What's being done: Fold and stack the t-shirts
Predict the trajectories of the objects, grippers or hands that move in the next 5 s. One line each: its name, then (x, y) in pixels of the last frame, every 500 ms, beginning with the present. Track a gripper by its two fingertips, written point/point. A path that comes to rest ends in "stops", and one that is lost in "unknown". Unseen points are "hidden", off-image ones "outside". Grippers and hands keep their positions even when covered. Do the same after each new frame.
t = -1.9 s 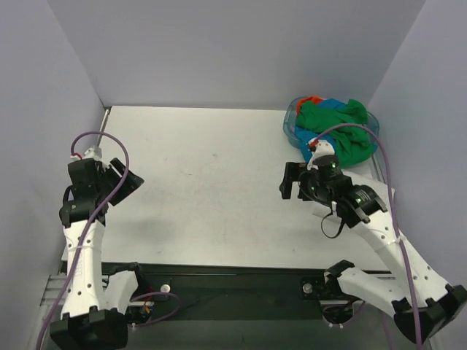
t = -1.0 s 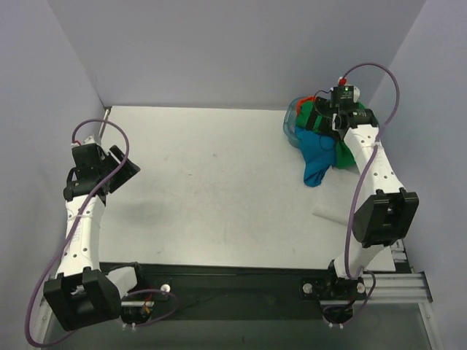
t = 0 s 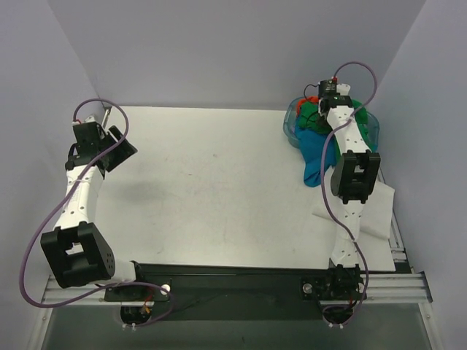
green t-shirt: (339, 131) (311, 103) (279, 86) (260, 127) (240, 168) (238, 172) (238, 172) (238, 172) (237, 169) (228, 151) (214, 157)
robot's left gripper: (122, 159)/(135, 149) (120, 160)/(133, 150) (116, 164)/(130, 153) (124, 173)/(139, 164) (180, 181)/(194, 175) (198, 176)/(212, 171) (201, 172)/(214, 167) (202, 173)/(215, 169) (209, 159)/(209, 159) (152, 118)/(152, 118) (122, 116)/(122, 116)
robot's right gripper: (327, 127)/(331, 128) (333, 100)/(336, 101) (287, 57)/(291, 58) (261, 148)/(284, 153) (270, 192)/(287, 195) (265, 198)/(281, 202) (263, 197)/(278, 201) (262, 196)/(275, 200) (267, 189)/(269, 189) (298, 136)/(301, 136) (302, 108)/(305, 109)

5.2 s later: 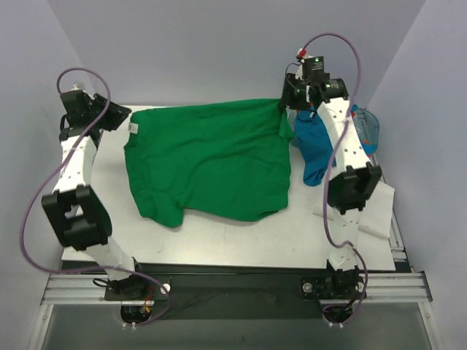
robot's left gripper: (126, 115)/(129, 110) (131, 148)/(140, 138) (138, 208)/(149, 197) (132, 216)/(145, 205) (139, 210)/(145, 205) (135, 200)/(140, 195) (137, 219)/(148, 210) (135, 218)/(148, 208) (141, 214)/(142, 213) (134, 208)/(140, 204) (137, 227)/(144, 221)
robot's right gripper: (280, 106)/(292, 107) (272, 163)/(292, 165) (268, 201)/(285, 203) (263, 219)/(280, 219) (265, 229)/(280, 228) (267, 232)/(278, 231) (267, 231)/(278, 231) (269, 230)/(275, 229) stops

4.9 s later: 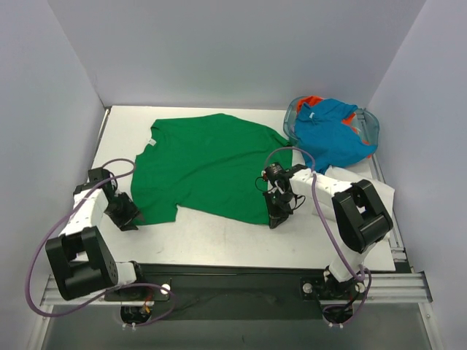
green t-shirt: (210, 167) (210, 167) (210, 167) (210, 167) (208, 161) (202, 142) (180, 153) (199, 173) (191, 138) (169, 125) (183, 168)
robot's left gripper: (137, 227)/(144, 221) (127, 222)/(134, 216) (125, 223)/(132, 217) (132, 219)/(132, 219) (132, 196)/(132, 196) (102, 127)/(102, 127) (31, 73)/(31, 73) (101, 85)/(101, 85) (80, 43)/(80, 43) (18, 54)/(18, 54) (71, 33)/(71, 33)
robot's right gripper: (271, 226)/(273, 226) (273, 225)/(275, 225) (273, 224)/(276, 224) (273, 224)/(276, 224) (273, 209)/(275, 209) (284, 148)/(286, 148) (316, 125)/(320, 125) (282, 118)/(285, 118) (295, 88)/(298, 88) (318, 99)/(322, 98) (292, 86)/(295, 86)

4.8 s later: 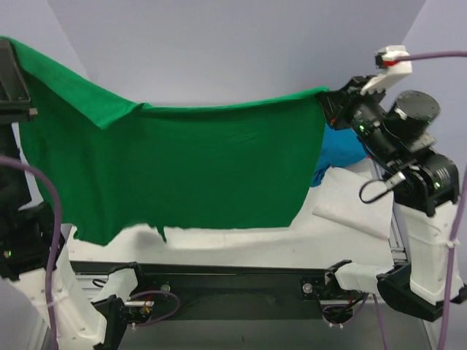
green t-shirt: (163, 158) (214, 184) (217, 168) (219, 160) (217, 160) (211, 154) stops
robot's left gripper: (4, 34)/(4, 34) (144, 127)/(152, 118) (157, 140)/(167, 132) (174, 177)/(184, 168) (169, 182)/(179, 172) (161, 166)/(172, 157) (143, 171)/(156, 162) (138, 218)/(145, 212) (138, 216)/(144, 211) (144, 210)/(144, 210) (143, 213)/(143, 213)
robot's right gripper: (317, 91)/(321, 91) (269, 127)/(287, 128) (263, 139)/(286, 140) (261, 182)/(283, 182) (249, 187)/(270, 188) (232, 180)/(252, 180) (238, 169)/(258, 170) (266, 182)/(286, 186) (267, 185)/(287, 189) (274, 200)/(293, 203) (280, 203)/(293, 205)

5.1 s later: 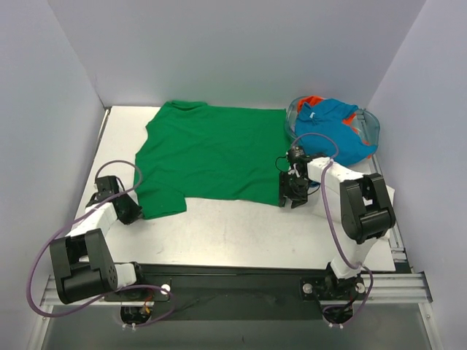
green t-shirt: (210, 156) (210, 157) (209, 163) (209, 175) (210, 182) (212, 175) (214, 169) (214, 166) stops
robot's left gripper: (142, 215)/(142, 215) (141, 217)/(141, 217) (140, 216)/(140, 216) (135, 222)/(135, 222) (134, 234)/(134, 234) (141, 207)/(141, 207) (149, 167)/(149, 167) (155, 149)/(155, 149) (153, 146)/(153, 146) (154, 148)/(156, 148) (155, 149)/(164, 144)
robot's right gripper: (280, 205)/(292, 206) (282, 206)/(285, 206) (285, 214)/(287, 214) (290, 225)/(292, 225) (292, 232)/(295, 233) (288, 212)/(290, 212) (290, 198)/(293, 199) (287, 184)/(290, 185) (291, 183)/(293, 184) (292, 182)/(296, 183) (287, 171)/(301, 176)

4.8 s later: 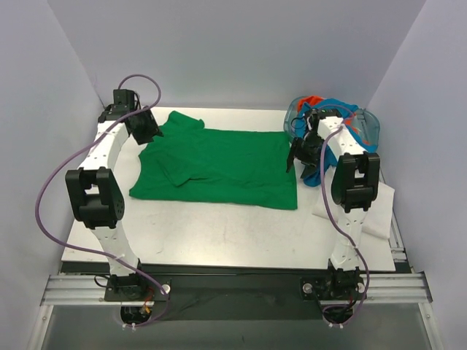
green t-shirt: (215, 164) (215, 164) (215, 166) (216, 177) (217, 183) stops
robot's left gripper: (153, 140)/(162, 135) (158, 184)/(168, 179) (154, 192)/(165, 186) (146, 203)/(157, 196) (146, 199)/(158, 193) (167, 202)/(177, 199) (172, 205)/(178, 203) (177, 202)/(177, 202) (183, 192)/(183, 192) (190, 184)/(190, 184) (198, 179)/(198, 179)
robot's right gripper: (288, 172)/(302, 177) (273, 184)/(286, 188) (277, 197)/(290, 199) (279, 216)/(293, 218) (280, 218)/(294, 218) (277, 207)/(292, 208) (278, 207)/(292, 208) (277, 207)/(292, 208) (276, 204)/(291, 205) (275, 199)/(289, 201) (274, 197)/(288, 199)

